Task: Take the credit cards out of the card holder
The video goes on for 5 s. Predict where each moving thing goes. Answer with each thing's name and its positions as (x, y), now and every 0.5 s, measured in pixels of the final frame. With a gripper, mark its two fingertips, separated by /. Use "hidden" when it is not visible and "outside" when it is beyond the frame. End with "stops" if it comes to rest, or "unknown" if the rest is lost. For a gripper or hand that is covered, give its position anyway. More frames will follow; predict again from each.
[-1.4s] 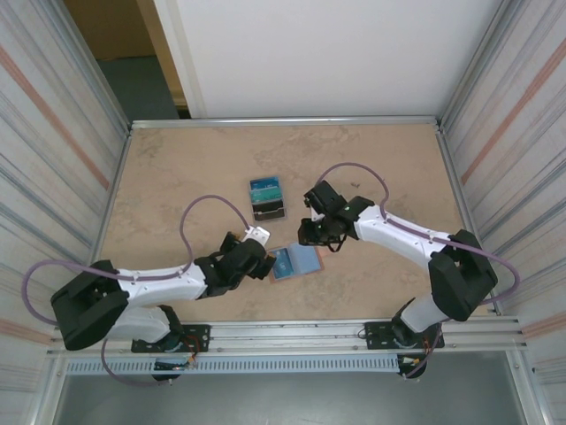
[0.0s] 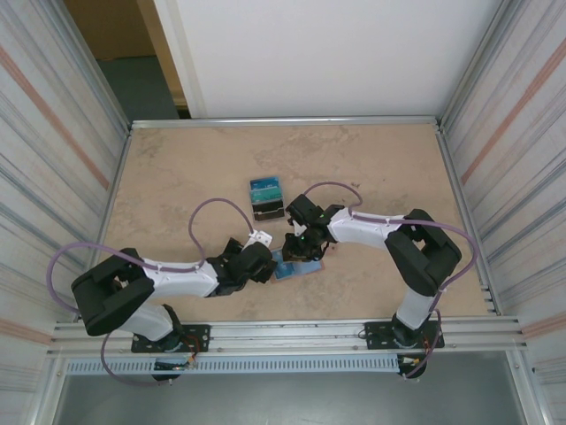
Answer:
robot's left gripper: (243, 243)/(270, 258) (243, 243)/(270, 258) (242, 242)/(269, 257) (242, 242)/(269, 257) (243, 241)/(270, 256) (243, 241)/(270, 256) (244, 240)/(270, 256) (244, 240)/(271, 255) (246, 238)/(272, 254) (252, 229)/(279, 245) (256, 234)/(281, 251)

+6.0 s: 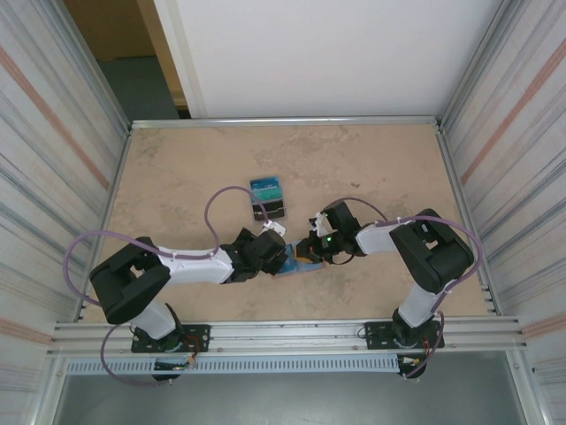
blue credit card: (286, 259) (286, 259) (289, 258) (293, 256) (297, 255) (299, 255) (301, 256) (301, 256) (306, 247) (306, 234) (294, 232)
robot's left gripper: (253, 235)/(279, 251) (253, 235)/(279, 252) (253, 235)/(279, 252) (252, 235)/(278, 252) (254, 230)/(279, 249) (266, 227)/(289, 248) (267, 231)/(290, 252) (268, 231)/(291, 251) (264, 229)/(288, 249) (243, 208)/(273, 225) (239, 202)/(263, 224)
robot's right gripper: (294, 255)/(295, 256) (294, 255)/(295, 255) (296, 255)/(296, 255) (303, 253)/(303, 253) (306, 252)/(306, 252) (308, 253)/(308, 253) (310, 253)/(311, 253) (303, 253)/(306, 254) (312, 244)/(312, 244) (312, 232)/(313, 232) (298, 227)/(298, 227)

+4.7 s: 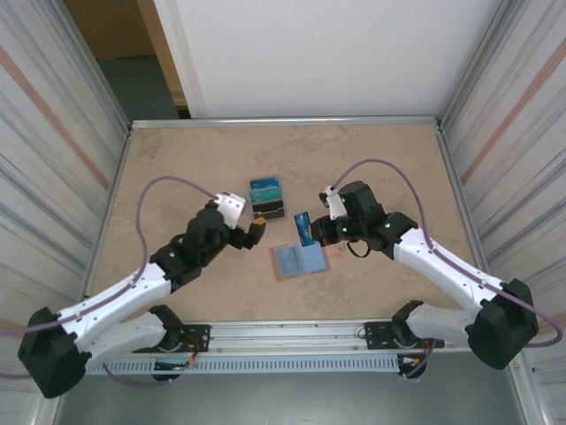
blue credit card: (304, 229) (287, 233) (285, 240) (282, 236) (278, 229) (274, 223) (279, 221) (284, 221) (288, 224) (292, 228) (293, 228)
robot's left gripper: (230, 203)/(260, 218) (257, 208)/(273, 236) (279, 227)/(281, 243) (281, 237)/(281, 238) (274, 233)/(274, 233) (262, 224)/(262, 225) (265, 221)/(265, 222) (271, 223)/(271, 224) (263, 212)/(271, 228) (267, 201)/(275, 221) (284, 212)/(286, 224)
robot's right gripper: (310, 229)/(310, 229) (291, 230)/(292, 230) (293, 238)/(293, 238) (295, 241)/(295, 240) (289, 232)/(299, 220) (302, 224)/(322, 207) (295, 220)/(307, 208) (286, 225)/(287, 223) (293, 226)/(293, 226) stops

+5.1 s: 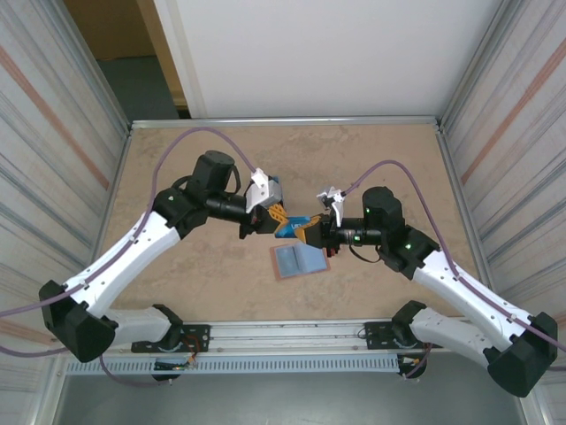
blue credit card: (294, 228) (284, 211) (273, 195) (265, 182) stops
robot's left gripper: (286, 218)/(287, 222) (281, 212)/(281, 213) (261, 185)/(261, 186) (263, 176)/(263, 177) (265, 178)/(265, 179) (262, 176)/(262, 176) (260, 175)/(262, 180) (249, 161)/(261, 182) (209, 186)/(239, 198) (191, 200)/(224, 204) (191, 201)/(224, 205)
robot's right gripper: (295, 230)/(295, 229) (297, 230)/(311, 212) (304, 220)/(328, 205) (308, 220)/(337, 214) (308, 223)/(338, 219) (309, 222)/(339, 219) (307, 226)/(338, 222) (303, 240)/(323, 235) (283, 256)/(294, 251) (279, 266)/(294, 259) (279, 265)/(292, 259)

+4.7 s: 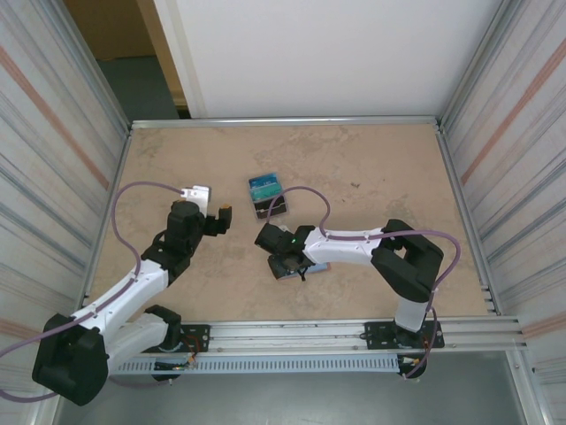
robot's left gripper: (191, 200)/(224, 205) (192, 201)/(224, 206) (204, 200)/(236, 208) (218, 198)/(250, 211) (251, 219)/(277, 239) (259, 228)/(283, 249) stops
robot's right gripper: (279, 266)/(294, 259) (283, 262)/(293, 259) (290, 253)/(299, 251) (311, 251)/(321, 249) (325, 248)/(335, 248) (327, 239)/(335, 240) (306, 249)/(314, 250) (298, 254)/(305, 255) (297, 250)/(302, 251) (298, 255)/(302, 256) (297, 255)/(301, 257)

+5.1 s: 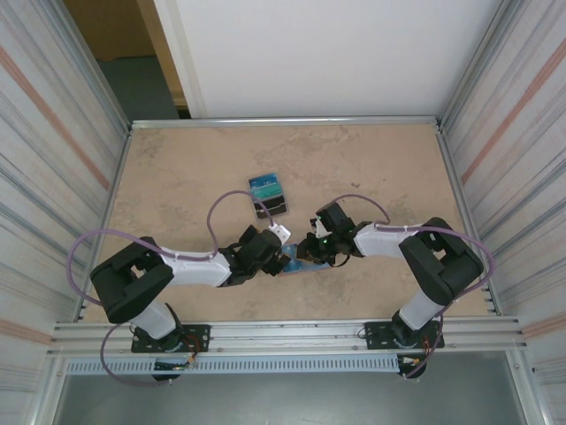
blue credit card: (290, 258) (290, 258) (292, 257) (295, 257) (297, 256) (300, 256) (300, 256) (300, 255) (301, 254) (302, 253) (306, 253)
robot's left gripper: (261, 232)/(284, 252) (260, 231)/(283, 251) (260, 231)/(283, 251) (259, 232)/(282, 253) (259, 232)/(282, 252) (271, 222)/(295, 242) (269, 227)/(292, 247) stops
robot's right gripper: (297, 256)/(301, 257) (298, 255)/(298, 255) (299, 255)/(300, 255) (305, 253)/(305, 253) (309, 254)/(309, 254) (309, 254)/(309, 254) (309, 254)/(309, 254) (309, 253)/(309, 253) (309, 252)/(310, 253) (309, 250)/(310, 251) (313, 249)/(313, 249)

